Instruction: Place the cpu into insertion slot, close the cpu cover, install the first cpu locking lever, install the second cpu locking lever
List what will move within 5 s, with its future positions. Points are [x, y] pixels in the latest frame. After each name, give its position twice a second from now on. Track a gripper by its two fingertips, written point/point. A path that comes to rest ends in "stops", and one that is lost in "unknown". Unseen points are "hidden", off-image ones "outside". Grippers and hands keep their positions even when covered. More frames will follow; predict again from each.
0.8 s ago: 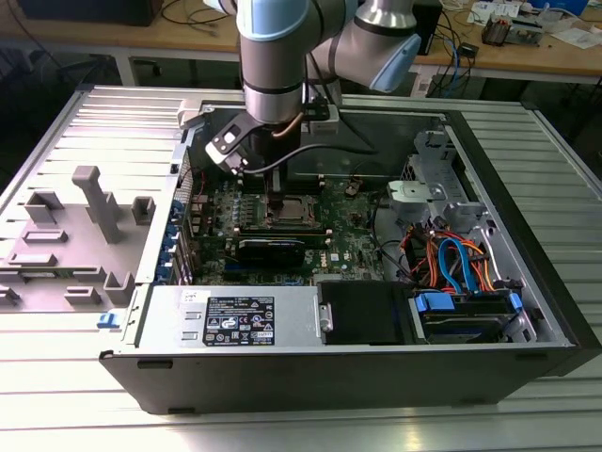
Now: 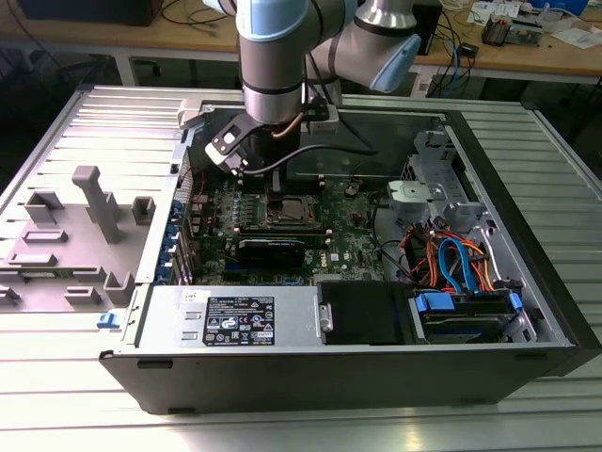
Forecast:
gripper: [276, 206]/[276, 206] [291, 206]/[291, 206] [291, 206]/[291, 206] [291, 206]/[291, 206] [291, 206]/[291, 206] [291, 206]/[290, 206] [290, 206]/[290, 205] [291, 200]/[291, 200] [291, 196]/[291, 196] stops

